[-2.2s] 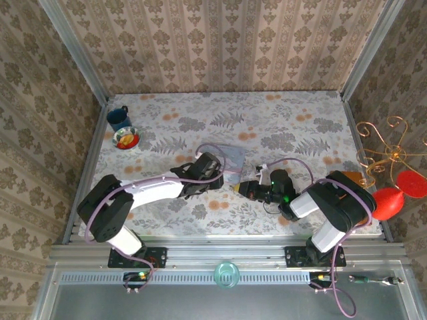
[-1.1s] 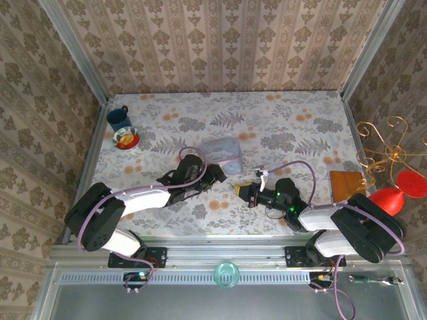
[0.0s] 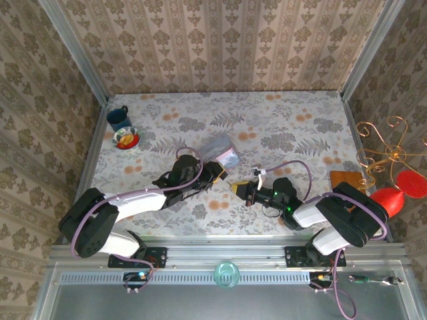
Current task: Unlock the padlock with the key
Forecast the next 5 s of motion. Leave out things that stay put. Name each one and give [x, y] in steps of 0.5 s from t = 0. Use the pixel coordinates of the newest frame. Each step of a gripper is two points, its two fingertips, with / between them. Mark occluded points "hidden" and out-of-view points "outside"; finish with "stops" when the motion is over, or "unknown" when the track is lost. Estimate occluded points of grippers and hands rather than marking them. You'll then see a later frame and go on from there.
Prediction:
light blue tin box: [218, 155] [218, 155] [219, 155] [219, 155] [217, 153] [216, 152] [222, 149] [224, 151] [226, 153] [228, 155] [227, 157]
small silver key: [230, 184] [230, 183] [230, 181] [229, 181] [228, 179] [228, 178] [232, 176] [233, 176] [233, 176] stops
robot's left gripper: [221, 173]/[224, 168] [221, 173]/[223, 169] [221, 173]/[223, 169] [221, 173]/[224, 169] [220, 172]/[223, 168] [220, 171]/[223, 167] [226, 168]/[228, 164] [225, 171]/[228, 167] [227, 169]/[230, 166] [230, 171]/[234, 168] [226, 174]/[230, 171]
robot's right gripper: [233, 185]/[233, 185] [232, 183]/[233, 183] [233, 182]/[233, 182] [232, 181]/[233, 181] [231, 181]/[231, 180] [231, 179]/[231, 179] [235, 176]/[235, 176] [235, 176]/[236, 176] [235, 176]/[236, 175] [236, 175]/[236, 175] [236, 178]/[239, 177]

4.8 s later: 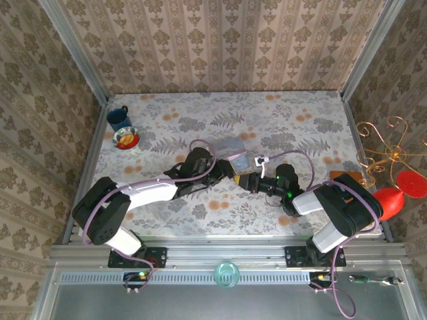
light blue tin box: [229, 157] [224, 158] [221, 160] [220, 162] [220, 164] [219, 164] [219, 164] [219, 163] [219, 162] stops
small black padlock: [231, 174] [225, 176] [220, 178] hidden hidden hidden hidden hidden hidden hidden [223, 176]
small silver key: [234, 177] [232, 183] [231, 187] hidden hidden hidden hidden hidden hidden hidden [228, 180]
robot's left gripper: [229, 172]/[233, 169] [218, 174]/[222, 171] [218, 177]/[222, 174] [213, 186]/[219, 184] [209, 188]/[219, 187] [208, 187]/[218, 188] [217, 187]/[223, 188] [216, 188]/[221, 188] [217, 184]/[223, 183] [220, 181]/[226, 179] [219, 178]/[224, 175]
robot's right gripper: [235, 176]/[238, 176] [231, 182]/[236, 179] [231, 187]/[237, 183] [231, 190]/[238, 188] [232, 187]/[239, 186] [233, 188]/[240, 186] [236, 188]/[243, 186] [239, 190]/[245, 188] [234, 192]/[240, 190] [225, 196]/[231, 190] [223, 192]/[229, 185]

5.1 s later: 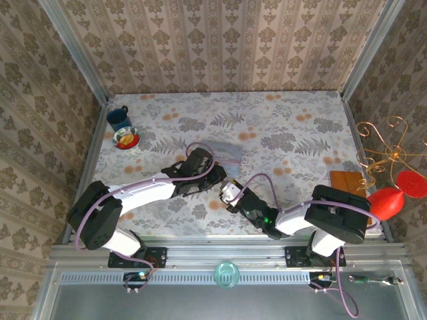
small silver key: [228, 180] [227, 179] [227, 179] [228, 179] [228, 179] [227, 179] [226, 179] [226, 179] [227, 193] [228, 201] [228, 201]
robot's left gripper: [220, 178]/[224, 175] [220, 179]/[225, 176] [221, 179]/[226, 175] [221, 178]/[226, 175] [221, 179]/[226, 175] [221, 178]/[226, 175] [221, 178]/[225, 175] [223, 177]/[223, 177] [220, 177]/[221, 177] [218, 178]/[220, 177] [203, 177]/[214, 174]
robot's right gripper: [222, 189]/[228, 182] [223, 186]/[229, 180] [224, 184]/[228, 180] [224, 183]/[228, 180] [224, 185]/[229, 180] [223, 185]/[228, 179] [223, 183]/[226, 180] [226, 182]/[227, 182] [229, 187]/[232, 185] [239, 187]/[244, 185] [248, 188]/[255, 186]

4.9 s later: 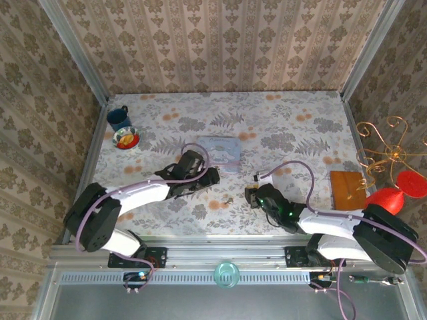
small black padlock: [216, 178] [216, 177] [216, 177] [216, 177] [223, 179] [230, 181] [233, 180] [235, 173] [236, 169] [238, 166] [242, 170]
robot's left gripper: [207, 180]/[217, 176] [183, 164]/[197, 162] [190, 154]/[205, 153] [191, 154]/[204, 153] [189, 157]/[202, 155] [190, 165]/[203, 162] [192, 167]/[206, 165] [198, 169]/[211, 167] [203, 171]/[216, 169] [202, 172]/[215, 170] [174, 172]/[189, 171]
robot's right gripper: [248, 188]/[255, 186] [239, 185]/[247, 184] [219, 181]/[226, 180] [216, 180]/[220, 179] [224, 177]/[224, 177] [235, 175]/[235, 175] [237, 171]/[238, 171] [239, 165]/[240, 166] [239, 163]/[239, 163] [242, 161]/[242, 161] [246, 168]/[246, 168]

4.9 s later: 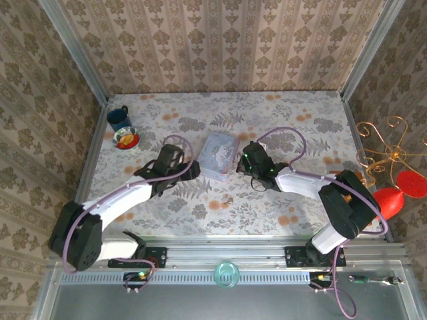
small black padlock: [242, 167] [244, 179] [249, 188] [251, 191] stops
robot's left gripper: [183, 169]/[197, 167] [150, 171]/[168, 168] [143, 178]/[162, 173] [142, 177]/[163, 172] [127, 182]/[149, 173] [113, 175]/[135, 163] [125, 162]/[149, 161] [128, 157]/[151, 157] [125, 151]/[149, 150] stops
robot's right gripper: [243, 162]/[244, 162] [246, 175]/[246, 175] [250, 184]/[251, 184] [251, 189]/[256, 190] [250, 175]/[260, 174] [255, 172]/[276, 159] [269, 164]/[291, 155] [275, 154]/[298, 147] [281, 151]/[303, 148] stops

